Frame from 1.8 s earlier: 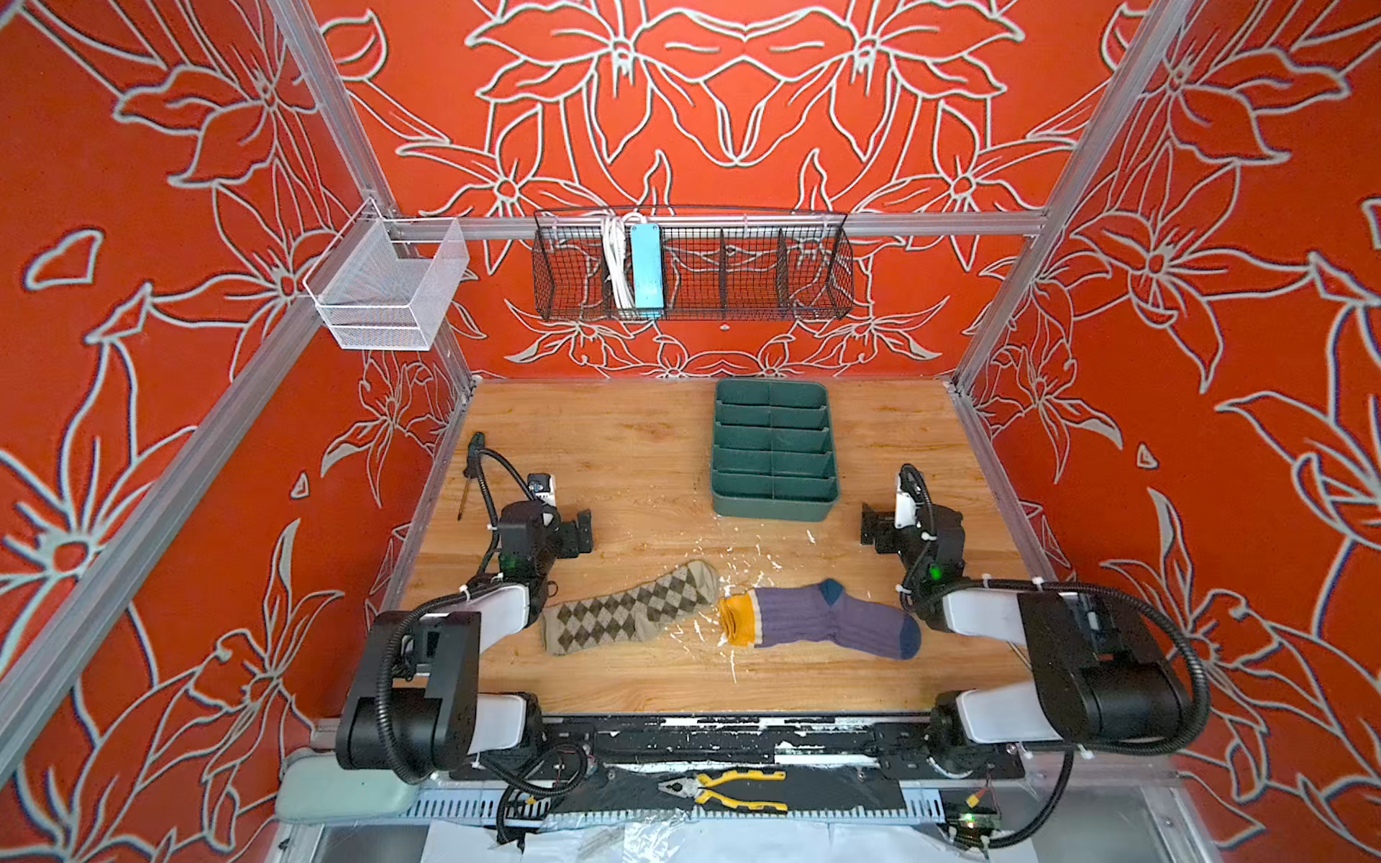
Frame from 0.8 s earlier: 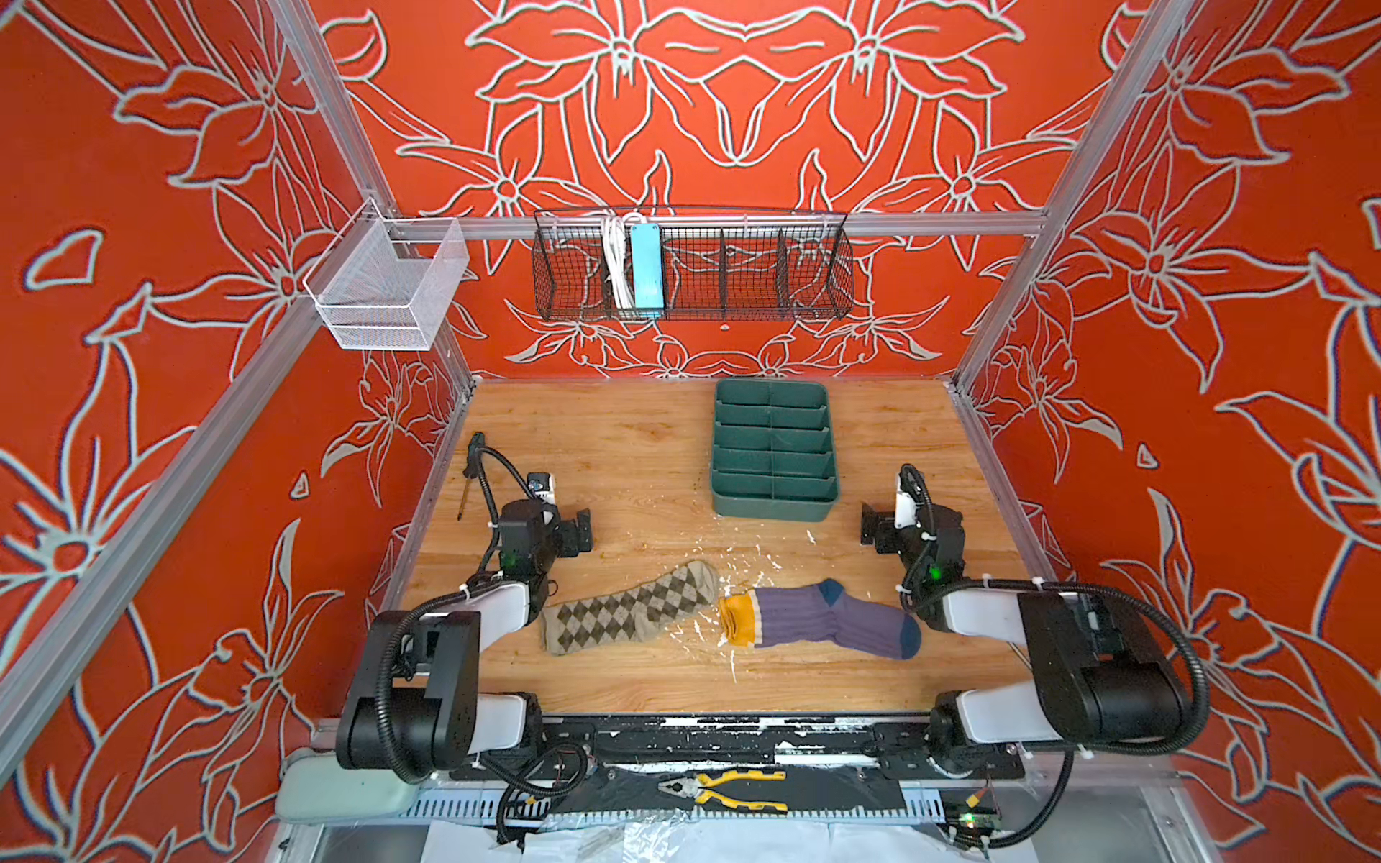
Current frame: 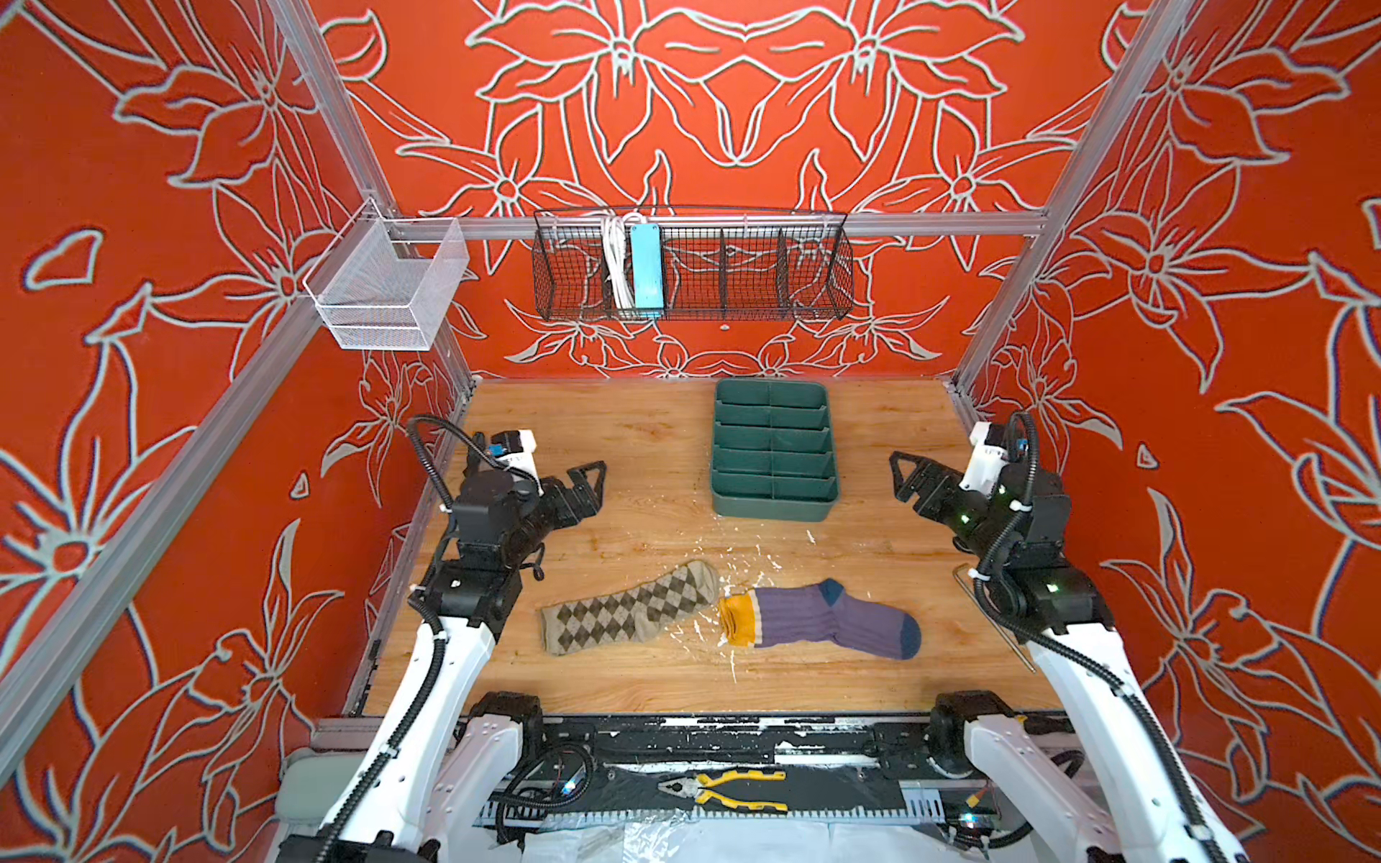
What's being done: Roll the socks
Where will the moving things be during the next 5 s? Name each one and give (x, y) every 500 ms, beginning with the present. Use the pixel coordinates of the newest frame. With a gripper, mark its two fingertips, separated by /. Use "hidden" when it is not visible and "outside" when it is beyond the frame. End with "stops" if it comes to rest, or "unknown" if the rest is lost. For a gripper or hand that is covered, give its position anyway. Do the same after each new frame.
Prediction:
green compartment tray: (773, 449) (773, 449) (773, 449) (773, 449) (773, 449) (757, 455) (713, 462) (655, 466) (632, 473) (620, 476) (619, 477)
left gripper: (604, 464)/(565, 477) (693, 488)/(675, 470) (713, 477)/(703, 460) (723, 470)/(712, 460) (724, 463)/(710, 460) (706, 467)/(694, 465) (660, 478)/(649, 476) (598, 485)/(587, 485) (572, 494)/(561, 494) (604, 530)/(598, 524) (675, 585)/(676, 571)
right gripper: (893, 455)/(930, 468) (870, 559)/(900, 537) (860, 579)/(888, 556) (851, 587)/(876, 563) (847, 586)/(870, 563) (845, 585)/(869, 563) (842, 585)/(866, 563) (838, 583)/(862, 562) (836, 583)/(860, 561) (841, 585)/(866, 563) (850, 588)/(877, 566)

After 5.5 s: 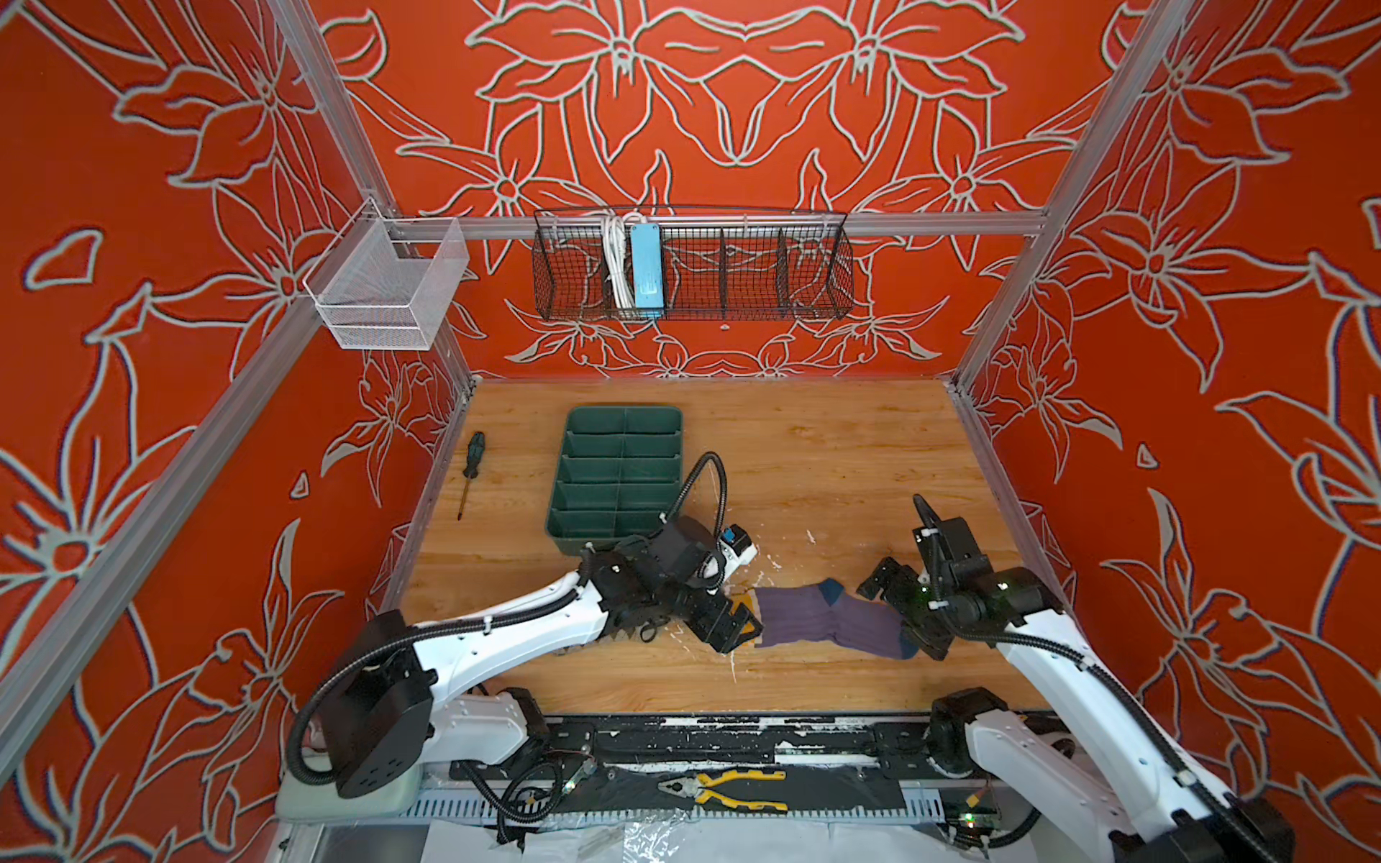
purple sock with yellow cuff: (820, 619) (814, 603) (809, 586) (803, 570) (779, 550) (779, 547) (779, 544) (779, 542) (776, 547) stops
left gripper: (747, 641)/(755, 617) (739, 631)/(752, 605) (731, 622)/(748, 593) (723, 613)/(744, 580) (716, 626)/(716, 595) (707, 633)/(709, 603) (698, 640)/(701, 611) (690, 645)/(695, 617) (687, 644)/(691, 616) (693, 662)/(703, 634) (724, 662)/(731, 633)
right gripper: (859, 591)/(889, 570) (843, 565)/(873, 549) (827, 539)/(857, 528) (811, 513)/(842, 507) (751, 488)/(779, 479) (754, 535)/(775, 522) (757, 583)/(771, 565) (759, 621)/(768, 600) (752, 618)/(761, 601) (759, 621)/(765, 606) (772, 621)/(776, 606)

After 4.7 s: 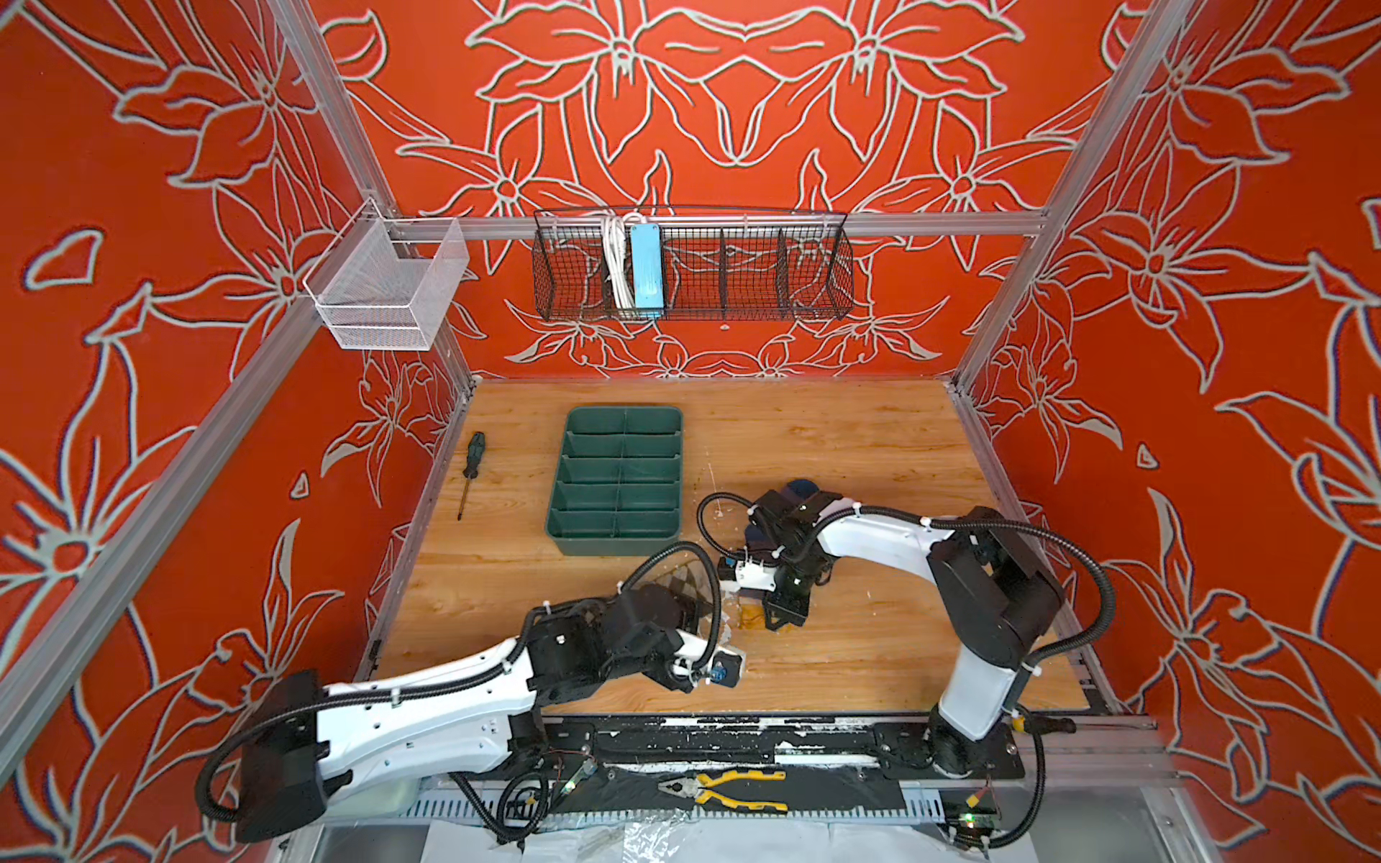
left gripper: (699, 675)/(712, 647) (741, 654)/(743, 624) (761, 642)/(756, 614) (768, 636)/(757, 611) (772, 629)/(761, 608) (766, 613)/(766, 598) (764, 613)/(768, 602) (762, 613)/(766, 602) (762, 613)/(766, 602) (749, 606)/(755, 595) (688, 552)/(703, 531)
right gripper: (766, 624)/(770, 608) (775, 619)/(780, 604) (784, 615)/(789, 600) (791, 612)/(799, 597) (839, 556)/(853, 542) (867, 561)/(885, 546) (822, 641)/(833, 611) (777, 639)/(788, 613) (768, 628)/(779, 606) (757, 624)/(768, 604) (751, 621)/(757, 606)

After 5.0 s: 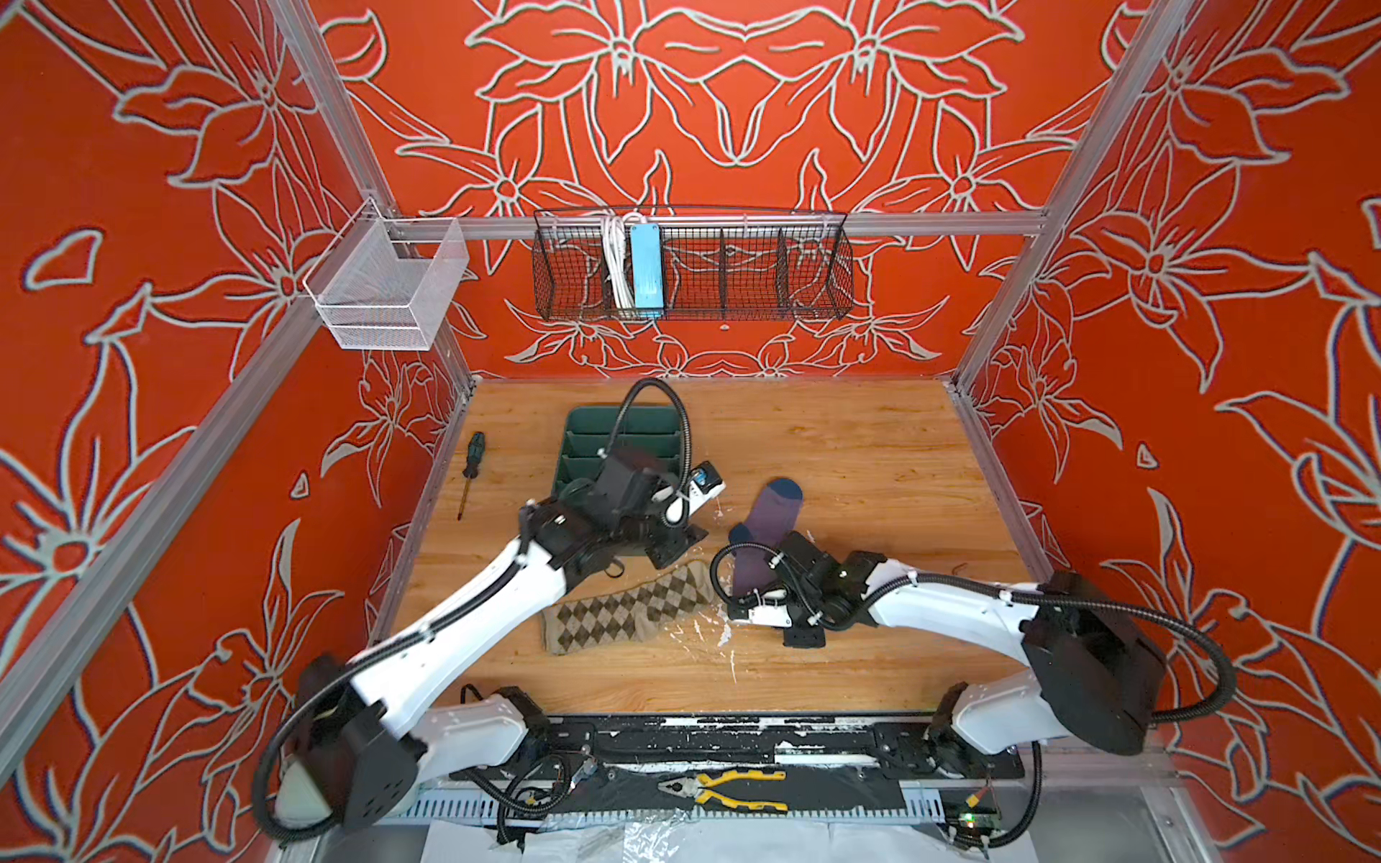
left gripper: (688, 552)/(703, 531) (710, 636)/(722, 608) (731, 678)/(738, 646) (750, 659)/(748, 628) (766, 639)/(753, 615) (757, 630)/(753, 613) (757, 624)/(762, 611) (762, 619)/(766, 608) (762, 619)/(766, 608) (753, 617)/(757, 604) (712, 600)/(729, 582)
right gripper: (751, 621)/(757, 606) (758, 621)/(764, 608) (765, 621)/(772, 607) (773, 620)/(781, 605) (794, 617)/(803, 600) (842, 550)/(861, 537) (839, 608)/(850, 585) (779, 645)/(792, 617) (768, 634)/(779, 611) stops

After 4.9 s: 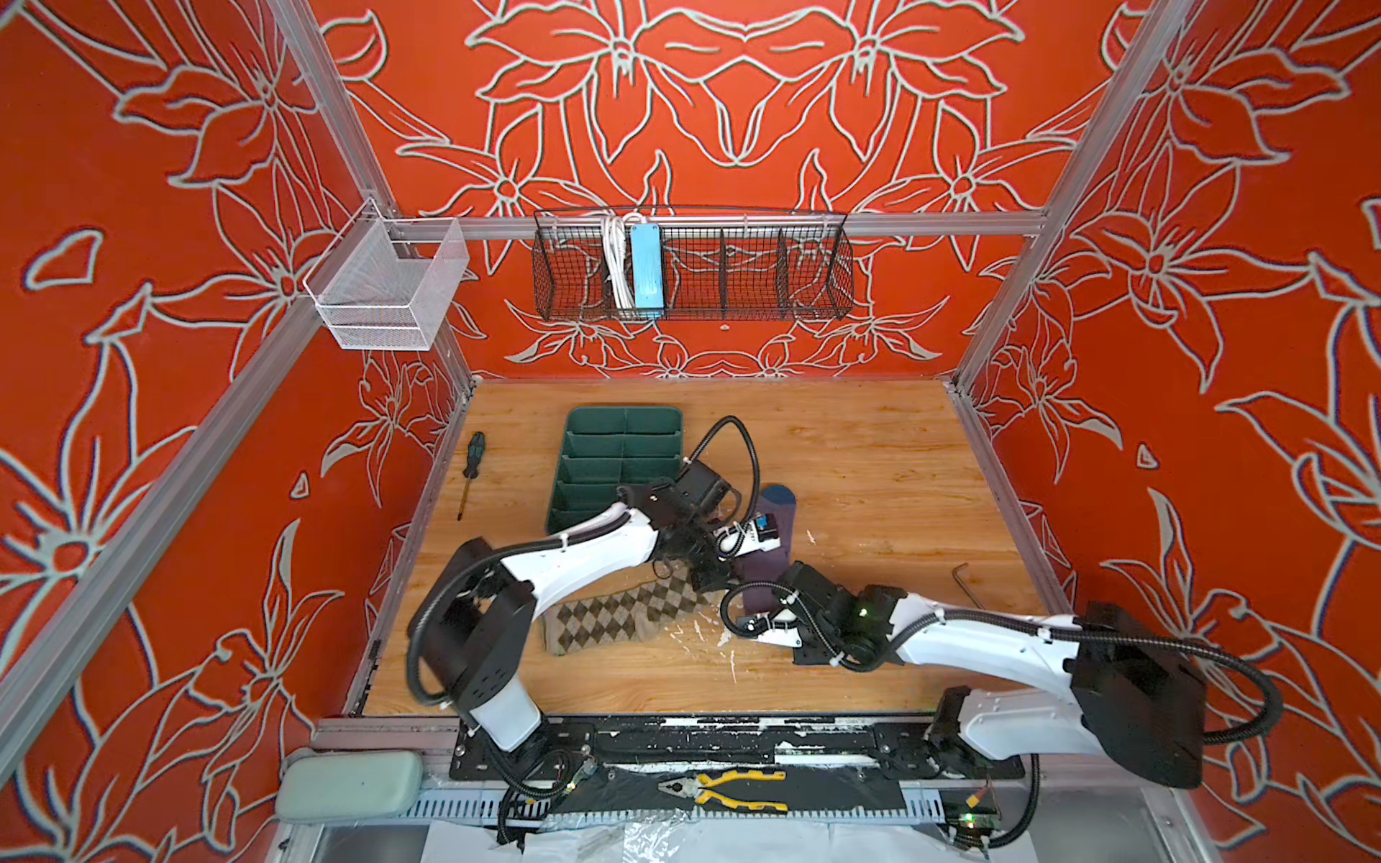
left gripper: (719, 595)/(738, 580) (686, 620)/(694, 590) (727, 666)/(733, 634) (758, 655)/(754, 624) (767, 644)/(757, 617) (760, 631)/(755, 610) (749, 617)/(753, 602) (751, 615)/(755, 602) (747, 613)/(753, 600) (730, 604)/(744, 589) (681, 568)/(706, 540)
right gripper: (760, 628)/(768, 608) (774, 632)/(778, 616) (778, 630)/(784, 615) (786, 627)/(792, 610) (798, 614)/(806, 596) (825, 601)/(836, 580) (857, 589)/(870, 563) (794, 639)/(807, 610) (764, 626)/(775, 604) stops

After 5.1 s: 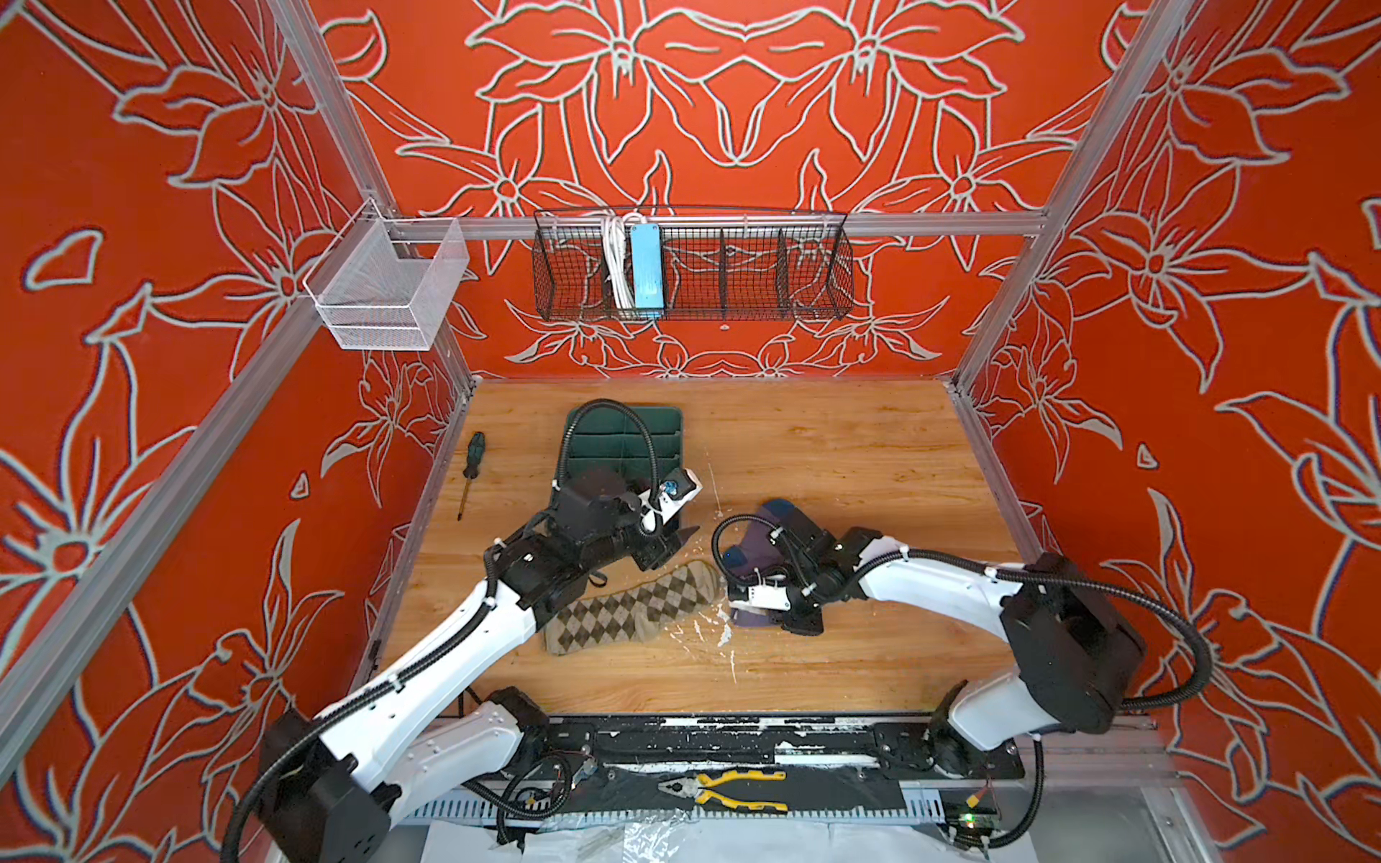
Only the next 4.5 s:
left gripper: (669, 559)/(697, 529) (706, 658)/(716, 628) (751, 639)/(745, 613) (756, 630)/(749, 608) (755, 624)/(749, 604) (753, 613)/(756, 597) (751, 611)/(756, 595) (742, 605)/(748, 592) (702, 599)/(711, 580) (654, 593)/(667, 565)
right gripper: (768, 624)/(773, 608) (773, 619)/(779, 604) (780, 615)/(787, 600) (798, 599)/(810, 583) (818, 580)/(835, 563) (838, 595)/(851, 569) (786, 620)/(799, 595) (759, 619)/(770, 598) stops

